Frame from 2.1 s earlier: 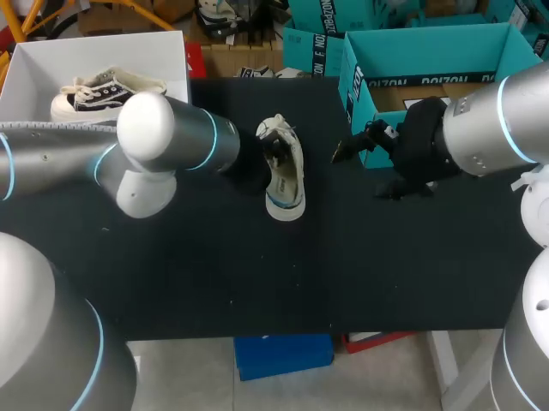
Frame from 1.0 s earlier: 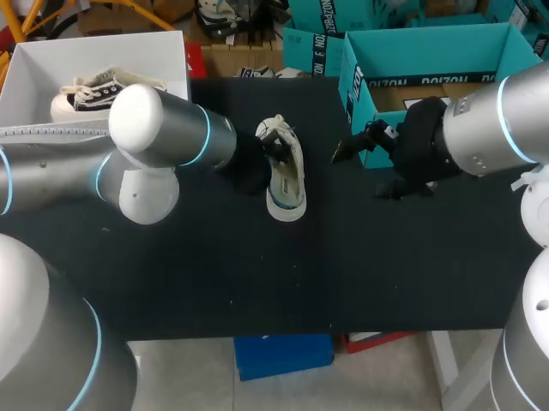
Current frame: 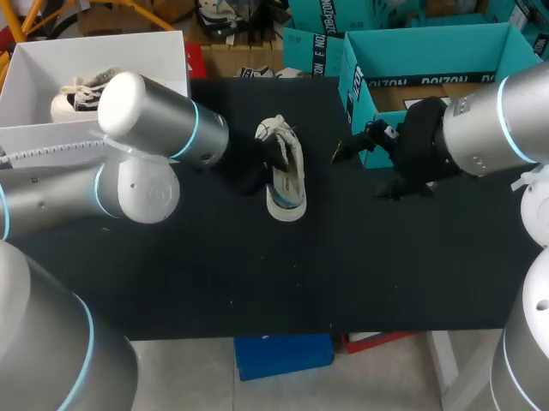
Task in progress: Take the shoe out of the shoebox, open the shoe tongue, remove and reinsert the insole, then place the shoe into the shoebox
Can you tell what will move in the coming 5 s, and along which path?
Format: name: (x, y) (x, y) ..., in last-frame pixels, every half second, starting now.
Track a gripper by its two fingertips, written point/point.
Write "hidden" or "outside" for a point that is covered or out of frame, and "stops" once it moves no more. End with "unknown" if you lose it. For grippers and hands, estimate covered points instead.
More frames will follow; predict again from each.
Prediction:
robot's left gripper: (290, 166)/(281, 174) (286, 165)/(279, 171) (283, 168)/(282, 169) (289, 170)/(288, 171) (291, 164)/(279, 176) (288, 156)/(276, 168) (281, 162)/(276, 165) (287, 163)/(286, 163) (285, 169)/(285, 170) (287, 168)/(286, 168) (290, 165)/(289, 166)

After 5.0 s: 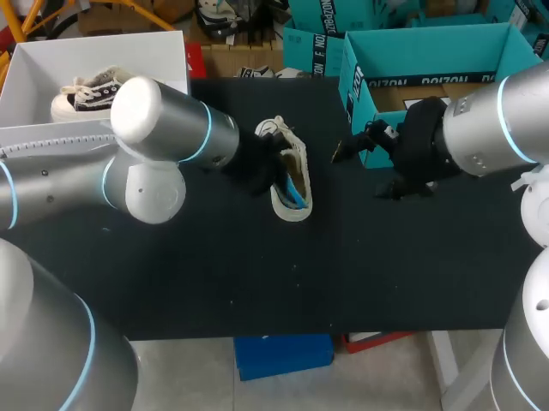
robot's left gripper: (290, 165)/(289, 166) (298, 160)/(286, 174) (295, 164)/(288, 174) (299, 162)/(290, 178) (293, 167)/(292, 169) (295, 170)/(294, 172) (294, 172)/(293, 173) (289, 166)/(288, 167) (286, 159)/(285, 161) (287, 152)/(284, 156) (304, 147)/(290, 168)

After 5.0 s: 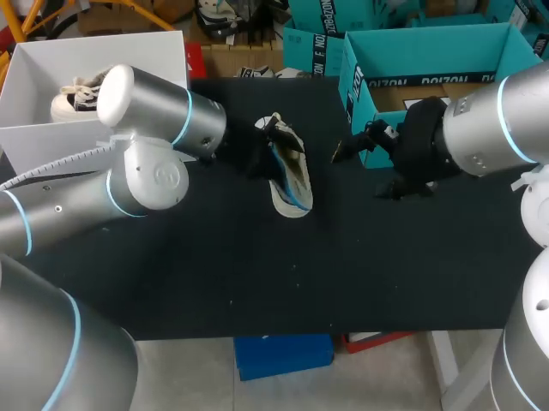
robot's left gripper: (304, 147)/(290, 168) (295, 163)/(295, 164) (288, 160)/(287, 161) (285, 154)/(284, 155) (293, 153)/(287, 161) (300, 145)/(279, 175) (300, 145)/(278, 176) (306, 145)/(283, 177) (296, 157)/(285, 171) (286, 154)/(274, 167) (293, 150)/(280, 162)
robot's right gripper: (336, 159)/(371, 189) (336, 159)/(371, 189) (336, 159)/(371, 189) (336, 159)/(371, 189) (336, 159)/(372, 189) (354, 147)/(391, 169) (341, 136)/(378, 148) stops

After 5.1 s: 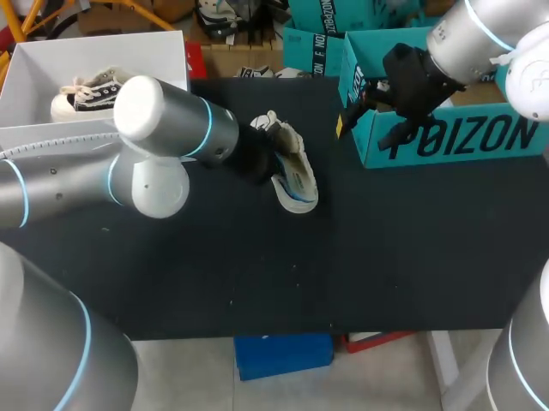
white insole with blue underside: (290, 165) (294, 169) (289, 183) (280, 193) (275, 178) stops
robot's left gripper: (292, 151)/(283, 161) (294, 159)/(293, 160) (287, 174)/(286, 175) (277, 183)/(276, 184) (271, 167)/(271, 169) (270, 161)/(269, 162) (265, 163)/(265, 164) (267, 165)/(267, 166) stops
robot's right gripper: (339, 134)/(376, 145) (339, 134)/(376, 145) (339, 134)/(376, 145) (331, 130)/(363, 146) (321, 130)/(350, 147) (304, 126)/(330, 147) (296, 134)/(319, 156) (293, 137)/(313, 159) (286, 141)/(300, 166) (280, 154)/(288, 177) (282, 162)/(284, 169)

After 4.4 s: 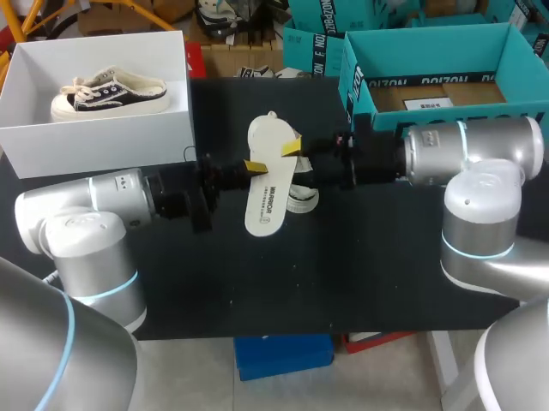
robot's left gripper: (268, 166)/(268, 167) (269, 166)/(269, 167) (269, 167)/(269, 168) (269, 168)/(269, 169) (269, 167)/(269, 169) (265, 156)/(265, 172) (250, 147)/(250, 179) (238, 149)/(238, 183) (222, 152)/(227, 190) (223, 164)/(232, 196) (237, 159)/(248, 189)
robot's right gripper: (281, 154)/(289, 178) (282, 160)/(285, 168) (280, 167)/(282, 174) (280, 172)/(280, 173) stops

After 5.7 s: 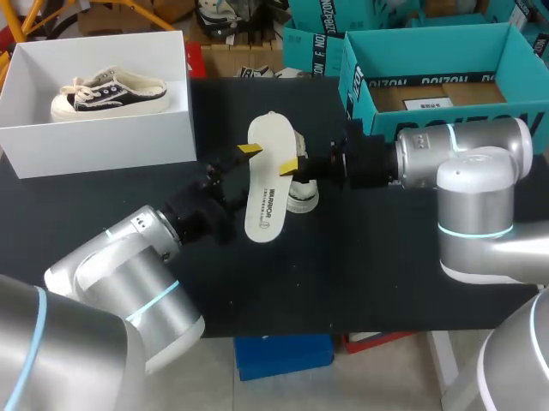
white insole with blue underside: (270, 176) (270, 177) (271, 184) (261, 193) (259, 197) (257, 198) (253, 198) (256, 194) (259, 193) (274, 196) (293, 189)
robot's left gripper: (261, 146)/(269, 175) (269, 147)/(274, 169) (273, 160)/(273, 162) (261, 169)/(260, 171) (255, 174)/(254, 175) (256, 175)/(255, 177) (248, 175)/(248, 177) (251, 171)/(250, 173) (249, 174)/(249, 176) (263, 178)/(262, 180) (285, 171)/(284, 173)
robot's right gripper: (279, 172)/(279, 173) (279, 172)/(279, 173) (279, 171)/(281, 175) (288, 162)/(300, 186) (299, 168)/(319, 195) (299, 167)/(320, 193) (301, 167)/(323, 194) (329, 172)/(351, 205) (351, 176)/(373, 212) stops

